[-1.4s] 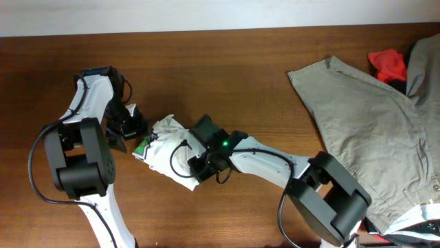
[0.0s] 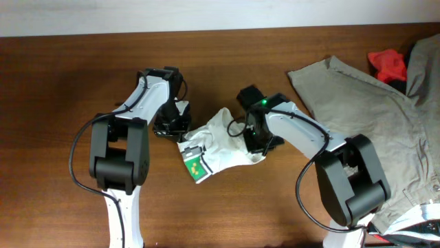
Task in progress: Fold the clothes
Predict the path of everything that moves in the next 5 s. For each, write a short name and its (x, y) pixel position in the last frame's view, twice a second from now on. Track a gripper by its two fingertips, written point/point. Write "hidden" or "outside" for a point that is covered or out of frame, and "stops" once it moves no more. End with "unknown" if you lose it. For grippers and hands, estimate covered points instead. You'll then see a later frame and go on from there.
white shirt with green print: (219, 145) (216, 145) (139, 132) (61, 118) (58, 118) (54, 118) (51, 118) stops
robot's left gripper: (181, 143)/(181, 143) (184, 99)/(207, 104) (217, 128)/(217, 128) (42, 113)/(52, 101) (79, 120)/(98, 102) (72, 118)/(84, 109) (148, 104)/(179, 105) (115, 134)/(157, 141) (116, 164)/(157, 171) stops
robot's right gripper: (259, 150)/(262, 149) (268, 114)/(287, 112) (278, 117)/(298, 116) (280, 119)/(299, 117) (280, 121)/(300, 119) (281, 121)/(300, 119) (264, 108)/(299, 105) (298, 134)/(337, 135) (292, 129)/(329, 129) (317, 147)/(356, 145) (308, 151)/(345, 148)

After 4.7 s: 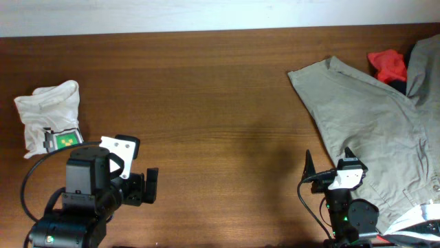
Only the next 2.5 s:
robot's left gripper: (116, 165)/(157, 171) (116, 165)/(157, 171) (121, 168)/(160, 175) (122, 155)/(160, 160) stops

